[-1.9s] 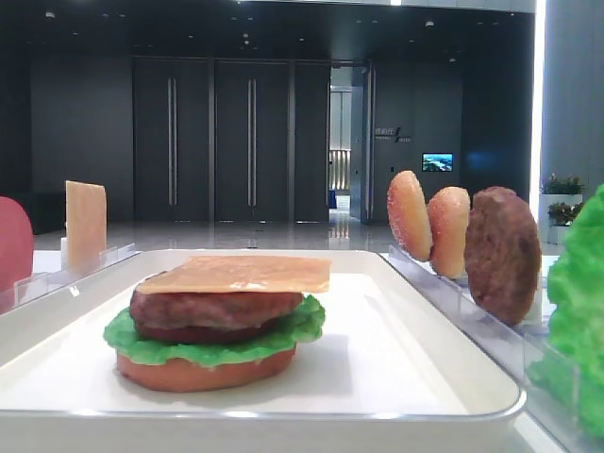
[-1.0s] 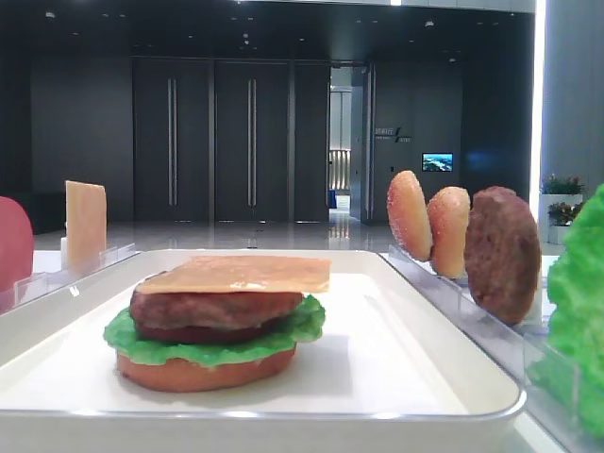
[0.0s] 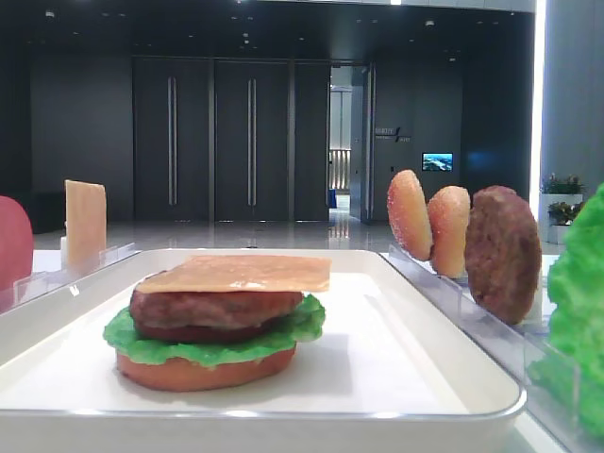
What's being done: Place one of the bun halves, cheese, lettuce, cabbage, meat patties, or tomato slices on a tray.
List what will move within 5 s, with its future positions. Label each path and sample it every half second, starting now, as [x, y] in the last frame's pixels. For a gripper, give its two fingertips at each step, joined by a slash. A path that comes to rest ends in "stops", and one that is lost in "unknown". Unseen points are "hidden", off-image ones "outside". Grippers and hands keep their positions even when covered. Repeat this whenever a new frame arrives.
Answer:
robot's right gripper: outside outside [602, 68]/outside [583, 73]/outside [545, 71]/[591, 72] [420, 82]/[464, 87] [388, 92]/[430, 99] [387, 96]/[429, 103] [373, 142]/[415, 148] [371, 166]/[412, 170] [368, 164]/[409, 168]

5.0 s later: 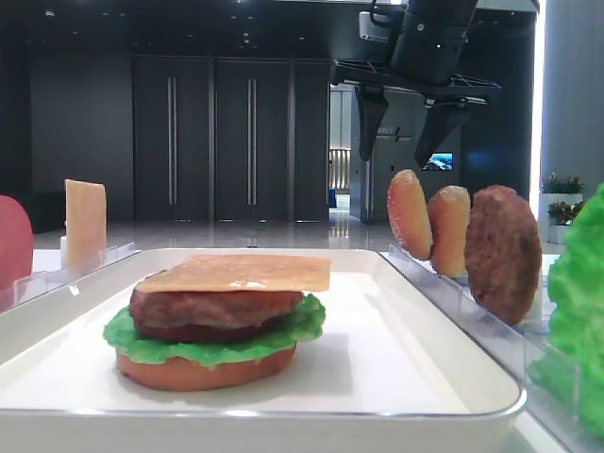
sesame top bun: [410, 215] [410, 215] [409, 215] [408, 215] [407, 209] [405, 171] [413, 128] [419, 75] [336, 30] [244, 36] [216, 96]
robot's right gripper: [368, 164]/[409, 168] [369, 187]/[411, 191] [368, 202]/[408, 205] [383, 204]/[403, 205] [383, 201]/[403, 202] [378, 160]/[399, 163] [387, 109]/[409, 114] [392, 45]/[416, 56] outside outside/[261, 5] [194, 41]/[217, 76]

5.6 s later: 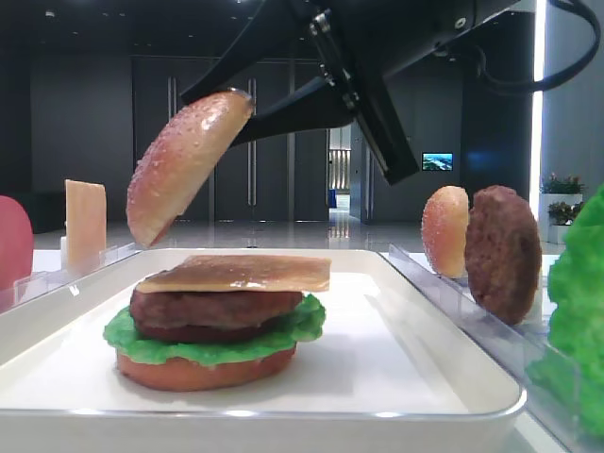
sesame top bun: [187, 165] [189, 169] [192, 181] [185, 204] [179, 211] [178, 214] [194, 220] [206, 227] [208, 229] [221, 246] [225, 250]
robot's right gripper: [179, 110]/[201, 144] [182, 115]/[204, 147] [187, 120]/[209, 152] [179, 151]/[199, 182] [174, 164]/[195, 195] [175, 165]/[195, 196] [170, 166]/[206, 219] [163, 158]/[216, 233] [201, 149]/[259, 214] [222, 107]/[280, 166] [289, 79]/[351, 119]

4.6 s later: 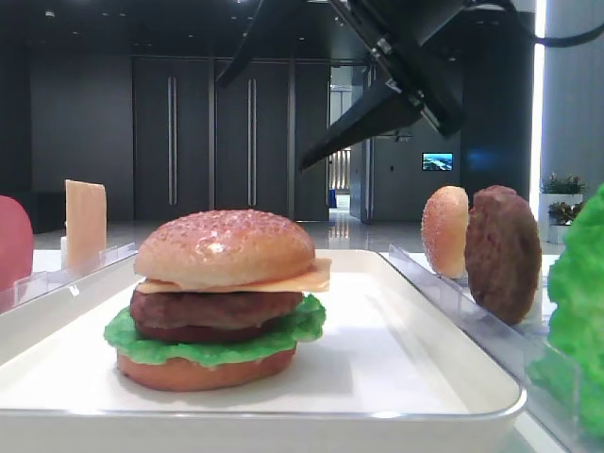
robot's right gripper: [225, 95]/[283, 154] [309, 75]/[371, 109] [458, 73]/[520, 86] outside outside outside stops

